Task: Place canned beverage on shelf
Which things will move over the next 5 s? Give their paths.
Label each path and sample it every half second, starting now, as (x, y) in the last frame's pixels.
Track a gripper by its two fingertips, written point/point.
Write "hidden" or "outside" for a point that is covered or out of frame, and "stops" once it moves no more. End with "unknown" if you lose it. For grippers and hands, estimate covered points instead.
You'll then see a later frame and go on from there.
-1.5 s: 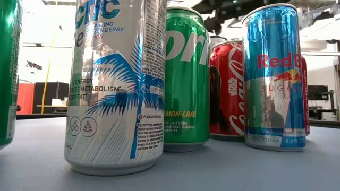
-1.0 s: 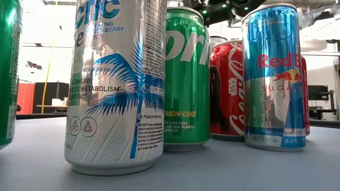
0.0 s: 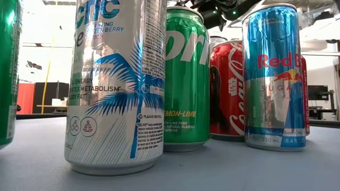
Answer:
robot's right gripper: (157, 33)/(159, 40) (158, 35)/(160, 40) (167, 35)/(170, 40) (165, 31)/(167, 36) (164, 31)/(166, 36) (166, 30)/(171, 34) (179, 20)/(183, 26) (176, 34)/(181, 38) (174, 36)/(178, 41) (168, 39)/(173, 43) (168, 39)/(174, 44)

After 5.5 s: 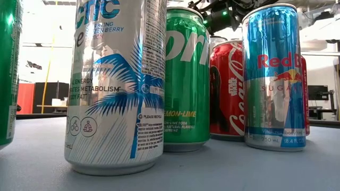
robot's left gripper: outside outside outside outside outside (163, 21)/(167, 14) (178, 30)/(184, 25) (199, 16)/(200, 15) (192, 25)/(192, 25) (191, 32)/(191, 32) (192, 27)/(192, 27)
robot's right gripper: (167, 36)/(174, 41) (167, 31)/(173, 36) (167, 31)/(174, 35) (166, 21)/(173, 25) (172, 21)/(174, 22) (195, 7)/(196, 7) (206, 3)/(206, 3) (206, 3)/(206, 3) outside outside outside

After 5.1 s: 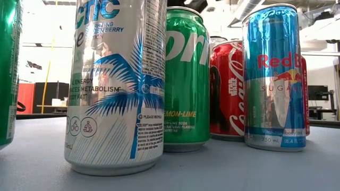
robot's left gripper: (192, 28)/(192, 28) (177, 9)/(177, 9) (174, 17)/(174, 17) (170, 30)/(170, 30) (176, 30)/(176, 30) (180, 31)/(180, 31) (181, 33)/(181, 33) (178, 37)/(178, 37) (174, 39)/(174, 39) (177, 40)/(177, 40) (184, 38)/(184, 38)
robot's right gripper: outside (207, 17)/(207, 17) (190, 39)/(190, 39) (184, 43)/(184, 43) (213, 11)/(213, 11) (225, 10)/(225, 10) (225, 10)/(225, 10) (225, 9)/(225, 9) (226, 11)/(226, 11) stops

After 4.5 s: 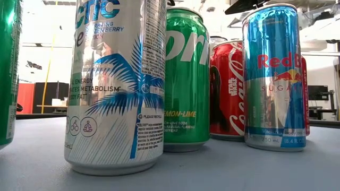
robot's left gripper: (177, 40)/(177, 40) (184, 38)/(184, 38) (180, 41)/(180, 41) (177, 41)/(177, 41) (185, 32)/(185, 32) outside outside outside outside stops
robot's right gripper: (226, 12)/(226, 12) (227, 14)/(227, 14) (226, 13)/(226, 13) (226, 13)/(226, 13) (226, 13)/(226, 13) (223, 16)/(223, 16) (194, 23)/(194, 24) (169, 40)/(169, 40) (176, 52)/(176, 52) stops

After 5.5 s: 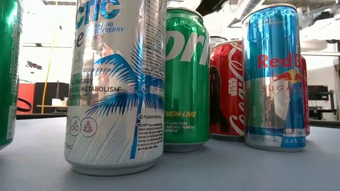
robot's right gripper: (192, 18)/(192, 18) outside outside outside outside outside outside outside outside outside outside

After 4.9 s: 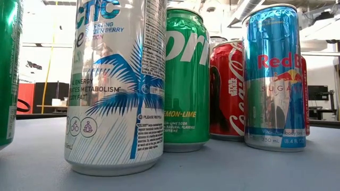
blue and silver Red Bull can: (275, 77) (275, 77) (275, 77) (275, 77) (275, 77) (275, 77) (275, 77) (277, 78) (280, 78) stops
robot's left gripper: outside outside outside outside outside (275, 1)/outside (275, 1)/outside (284, 13)/outside (281, 13)/outside (284, 9)/outside (289, 11)/outside
robot's right gripper: outside outside outside/(277, 3) outside/(275, 7) outside/(279, 10) stops

